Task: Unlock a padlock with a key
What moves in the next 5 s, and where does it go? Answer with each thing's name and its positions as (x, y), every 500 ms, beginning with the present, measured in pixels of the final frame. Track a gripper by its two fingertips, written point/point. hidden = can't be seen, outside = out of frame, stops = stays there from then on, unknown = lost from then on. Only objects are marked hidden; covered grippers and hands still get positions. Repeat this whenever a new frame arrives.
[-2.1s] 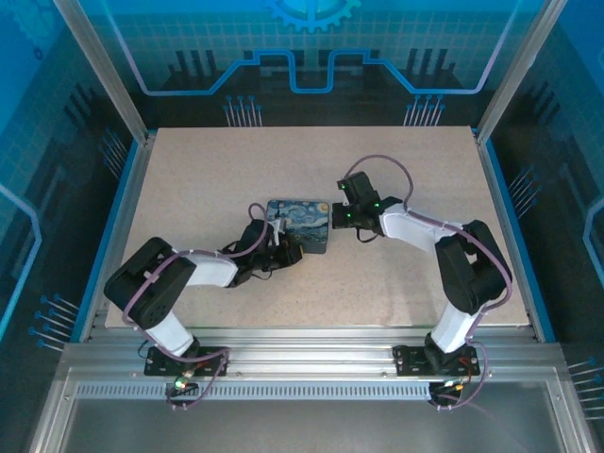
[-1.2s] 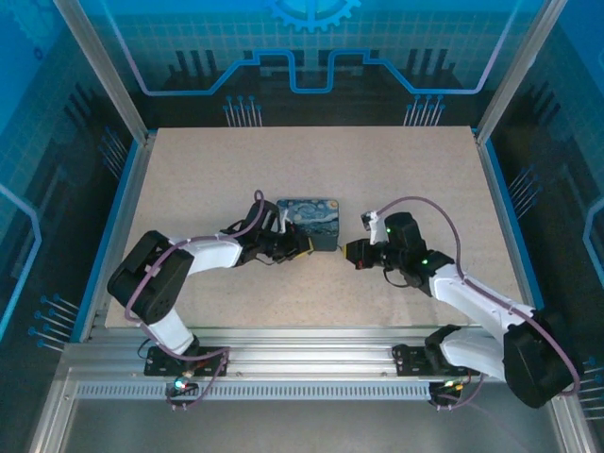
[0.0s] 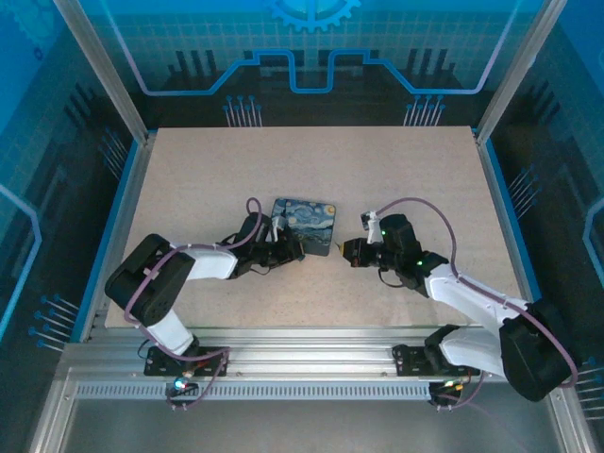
robot's left gripper: (297, 249)/(301, 248) (293, 249)/(302, 248) (293, 246)/(307, 247) (298, 246)/(309, 248) (305, 248)/(315, 252) (306, 246)/(317, 248) (309, 244)/(320, 246) (300, 246)/(307, 247) (297, 247)/(299, 247) (296, 247)/(297, 247) (301, 246)/(303, 246)
robot's right gripper: (340, 244)/(341, 244) (349, 230)/(350, 231) (346, 218)/(347, 218) (341, 217)/(342, 217) (339, 218)/(339, 218) (337, 217)/(337, 217) (336, 216)/(337, 216) (332, 218)/(333, 218) (332, 218)/(332, 218) (331, 218)/(332, 218) (338, 217)/(338, 217)

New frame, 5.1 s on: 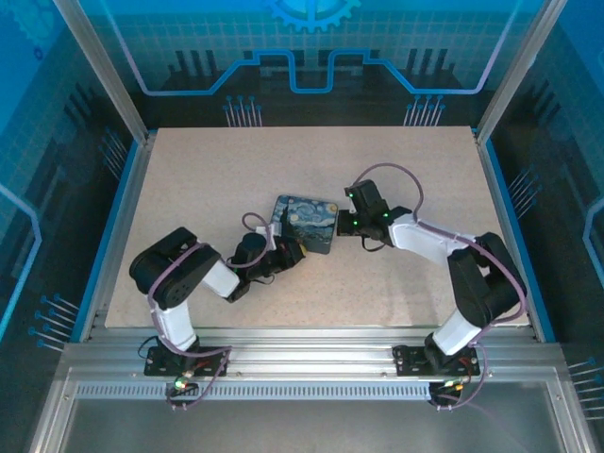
Starry Night tin lockbox: (305, 224) (308, 223) (312, 222) (313, 220) (313, 219) (313, 217) stops
small silver key: hidden hidden (339, 247) (337, 245) (349, 228) (356, 246) (345, 246) (335, 246) (326, 246) stops
robot's left gripper: (302, 247)/(303, 247) (305, 246)/(307, 245) (314, 246)/(315, 245) (317, 238)/(318, 237) (317, 238)/(319, 237) (319, 236)/(320, 235) (320, 235)/(321, 234) (321, 233)/(322, 232) stops
robot's right gripper: (340, 218)/(340, 218) (350, 229)/(350, 229) (343, 245)/(343, 245) (339, 241)/(339, 242) (352, 225)/(352, 225) (359, 244)/(360, 244) (342, 258)/(342, 258) (337, 254)/(337, 254) (329, 247)/(329, 247) stops

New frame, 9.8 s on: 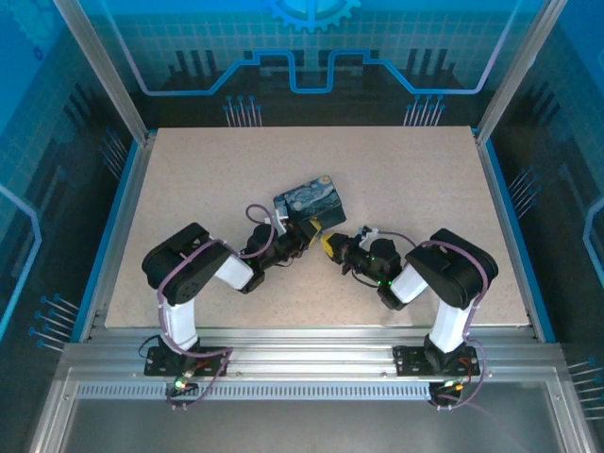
Starry Night tin lockbox: (310, 207) (308, 207) (309, 211) (310, 215) (309, 219) stops
small silver key: (320, 236) (318, 236) (319, 242) (318, 247) (316, 248) hidden hidden hidden hidden hidden hidden
robot's left gripper: (317, 224)/(318, 223) (316, 225)/(317, 224) (316, 229)/(316, 228) (314, 235)/(315, 234) (312, 236)/(314, 235) (311, 238)/(312, 237) (312, 237)/(313, 236) (312, 236)/(313, 235) (312, 236)/(313, 235) (310, 236)/(312, 235) (303, 244)/(310, 238)
robot's right gripper: (323, 236)/(323, 236) (321, 236)/(321, 236) (322, 238)/(322, 240) (339, 235)/(342, 242) (334, 248)/(343, 250) (316, 255)/(329, 253) (306, 251)/(320, 247) (304, 252)/(316, 248) (306, 252)/(315, 248) (310, 250)/(310, 250) (306, 255)/(306, 255)

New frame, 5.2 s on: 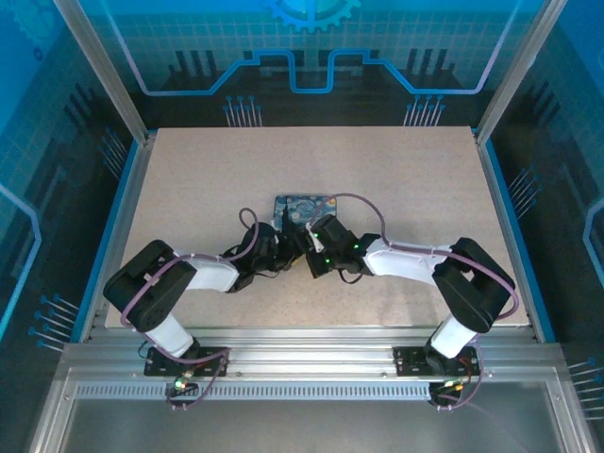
robot's left gripper: (300, 248)/(309, 241) (285, 243)/(293, 235) (298, 243)/(308, 235) (307, 248)/(314, 243) (312, 244)/(313, 243) (312, 243)/(313, 243) (313, 242)/(313, 241) stops
robot's right gripper: (308, 257)/(308, 257) (309, 255)/(309, 255) (314, 257)/(314, 257) (312, 255)/(312, 254) (313, 254)/(313, 254) (310, 254)/(315, 252) (312, 255)/(322, 251) (313, 252)/(322, 249) (312, 251)/(317, 249) stops

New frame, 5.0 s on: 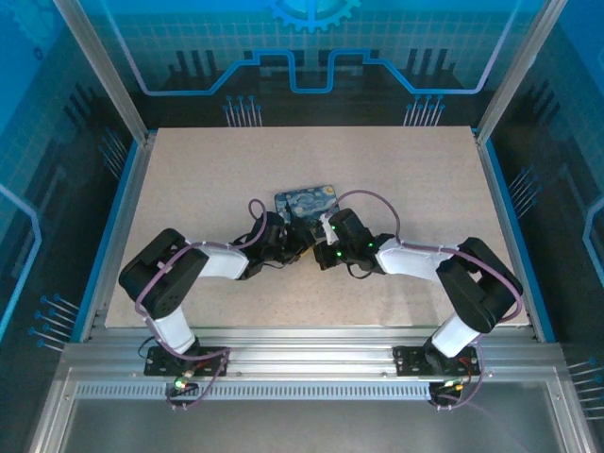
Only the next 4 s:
robot's right gripper: (313, 250)/(314, 249) (314, 249)/(314, 249) (314, 250)/(314, 250) (316, 247)/(327, 244) (315, 248)/(325, 245) (313, 243)/(323, 241) (314, 242)/(320, 241) stops

